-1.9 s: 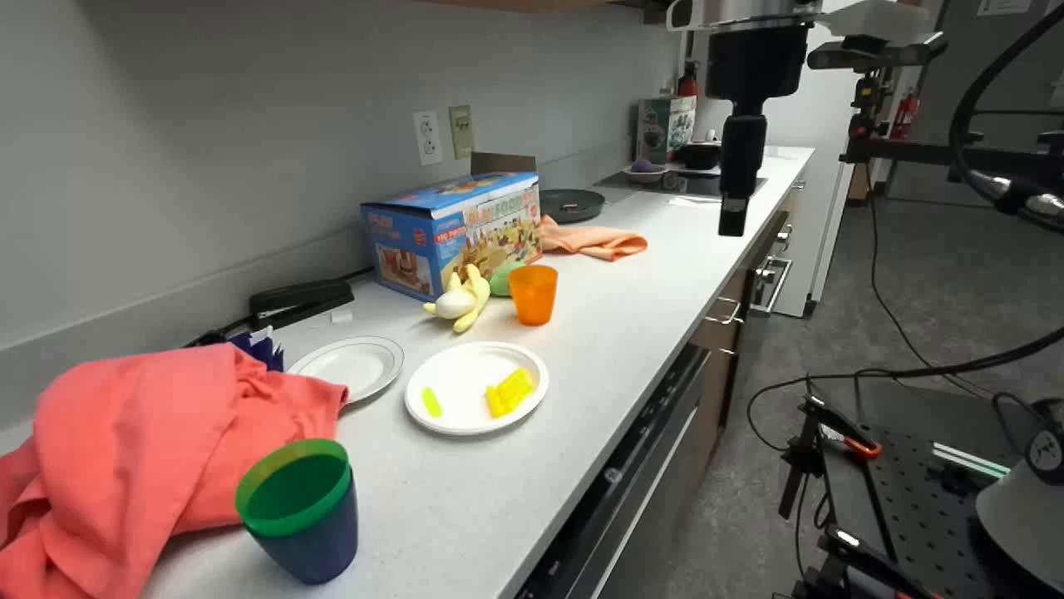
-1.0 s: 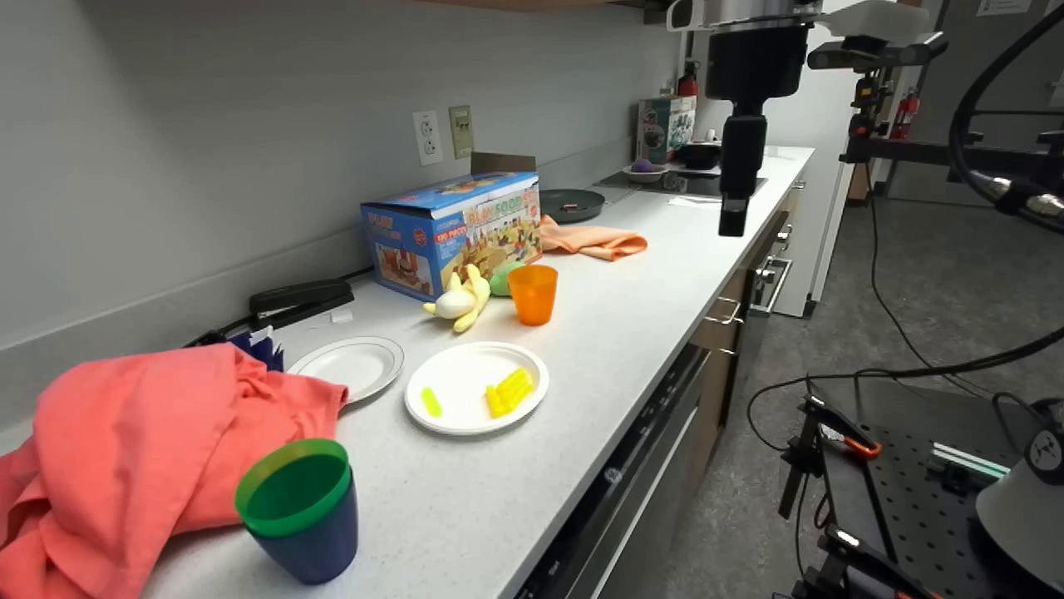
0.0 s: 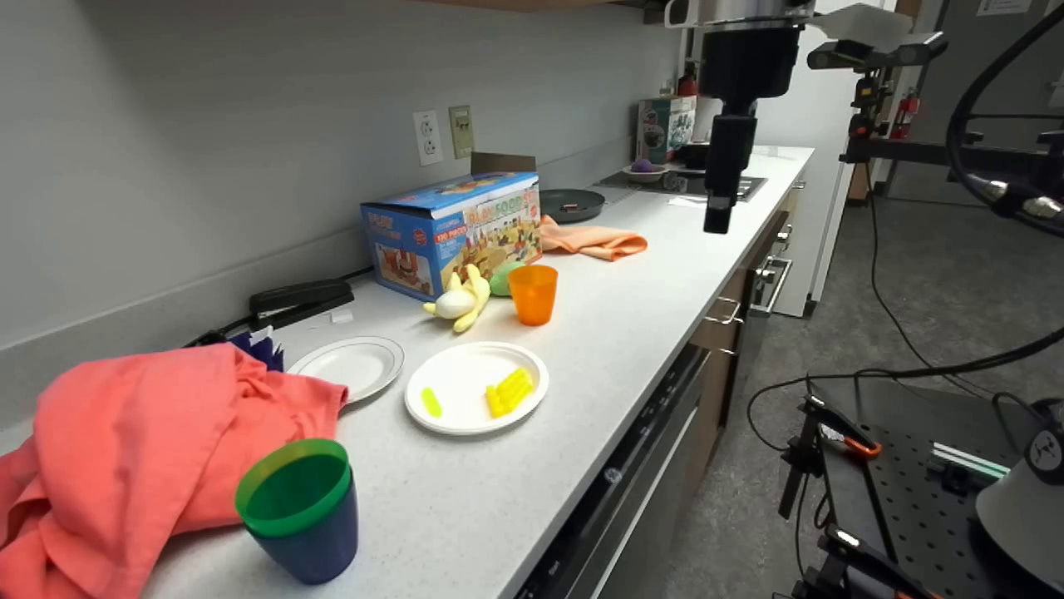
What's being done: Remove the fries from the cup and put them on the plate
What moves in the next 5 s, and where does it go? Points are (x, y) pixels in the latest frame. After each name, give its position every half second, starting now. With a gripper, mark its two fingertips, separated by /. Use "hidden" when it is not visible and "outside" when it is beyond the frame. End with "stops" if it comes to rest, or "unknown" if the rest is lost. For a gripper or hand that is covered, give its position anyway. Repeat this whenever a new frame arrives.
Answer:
gripper: (724, 203)/(715, 229) (680, 192)/(658, 214) (620, 177)/(592, 198) (611, 178)/(582, 199) (597, 196)/(566, 217) (568, 220)/(536, 242) (573, 228)/(541, 250) (578, 241)/(543, 262) (575, 242)/(540, 263) (572, 250)/(536, 271) (556, 265)/(530, 278)

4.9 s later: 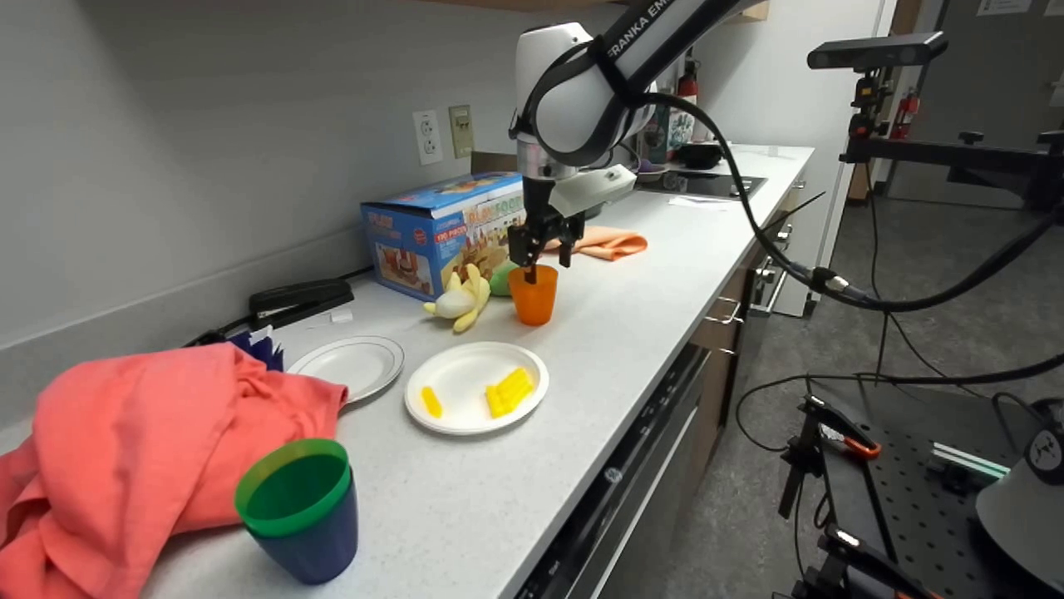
orange plastic cup: (534, 295) (524, 293) (506, 297) (490, 297) (472, 288) (451, 268) (449, 271) (440, 289) (434, 278) stops
gripper: (563, 264)/(531, 280) (539, 273)/(529, 278) (518, 279)/(517, 280) (500, 280)/(499, 282) (479, 269)/(478, 271) (451, 247)/(451, 250) (448, 246)/(448, 248) (440, 279)/(440, 281) (432, 252)/(432, 254) stops

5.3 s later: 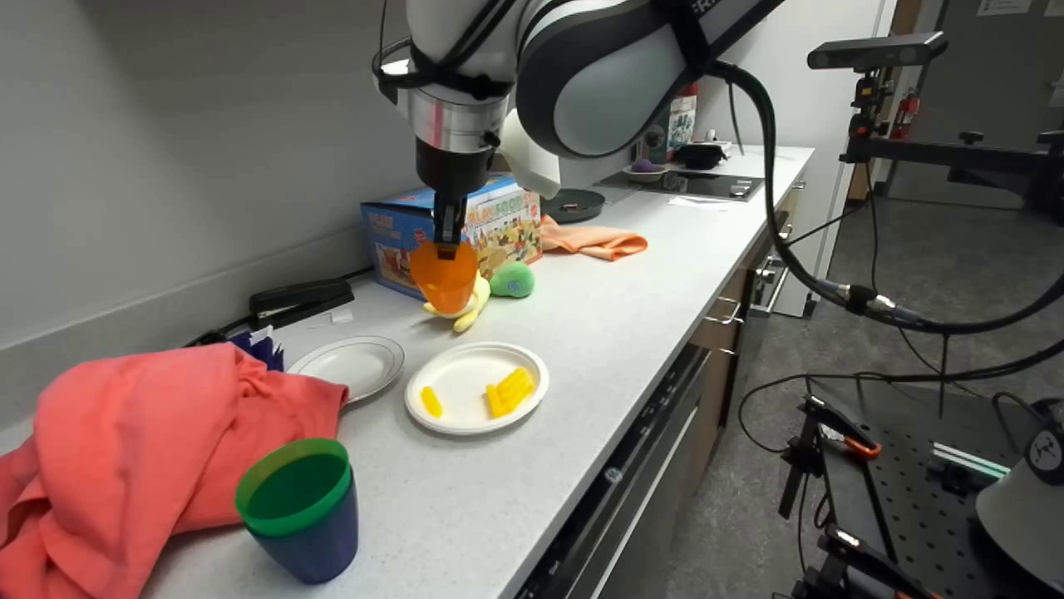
orange plastic cup: (444, 275) (447, 275) (447, 275) (447, 275) (455, 276) (459, 276) (460, 272) (458, 260) (457, 253) (451, 243) (434, 215)
gripper: (445, 251)/(445, 253) (448, 250)/(448, 252) (448, 250)/(448, 252) (448, 250)/(448, 252) (452, 253)/(452, 256) (453, 255)/(454, 258) (447, 247)/(448, 250) (442, 230)/(443, 233) (441, 225)/(442, 229) (439, 220)/(440, 223) (419, 184)/(420, 188)

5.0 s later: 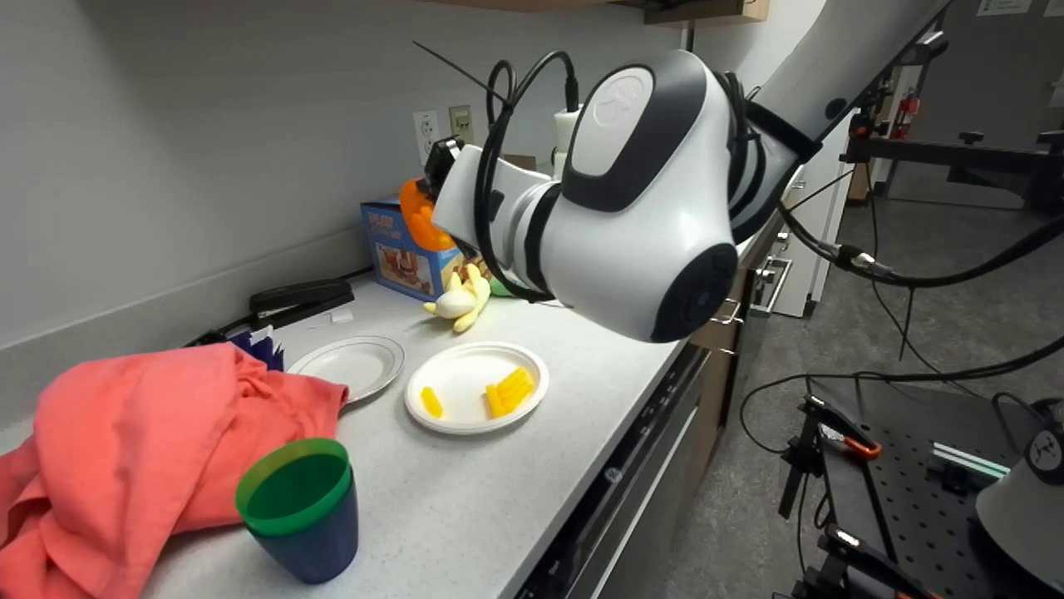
orange plastic cup: (434, 215) (435, 208) (457, 231) (487, 262) (508, 273) (527, 305) (507, 289) (517, 251) (514, 255) (509, 266) (506, 284)
yellow toy fries: hidden (482, 374) (479, 393) stops
gripper: (419, 184)/(420, 188) (422, 179)/(423, 182) (442, 205)/(443, 208) (467, 234)/(468, 237) (495, 250)/(496, 252) (519, 288)/(520, 290) (505, 271)/(504, 272) (523, 233)/(522, 235) (519, 236)/(518, 237) (513, 245)/(513, 246) (512, 268)/(512, 269)

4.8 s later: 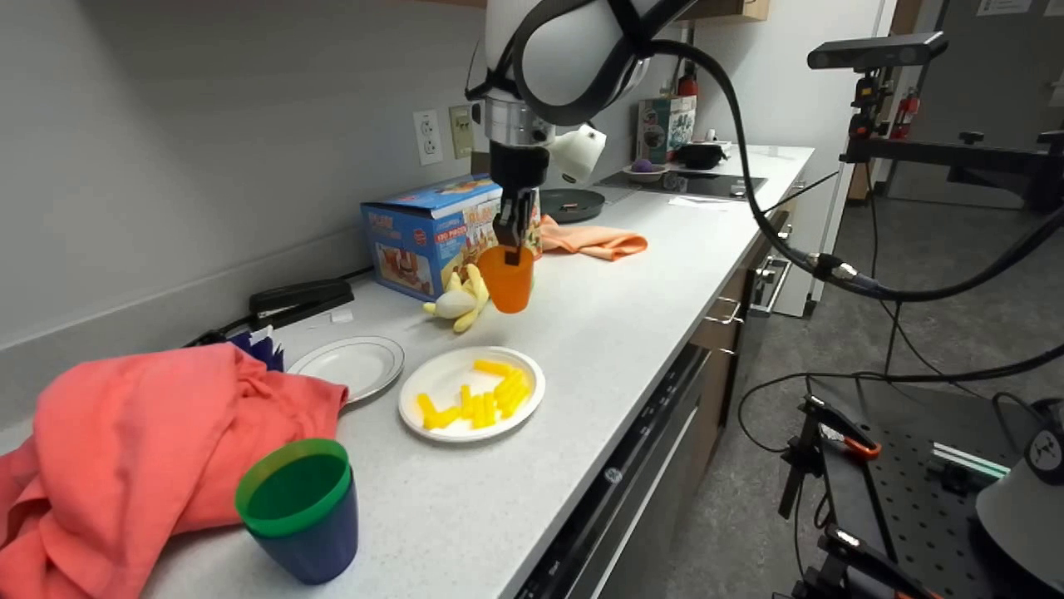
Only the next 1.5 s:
orange plastic cup: (507, 278) (504, 293) (505, 310) (505, 310)
gripper: (513, 259)/(512, 260) (510, 275)/(510, 277) (513, 278)/(509, 286) (517, 262)/(502, 287)

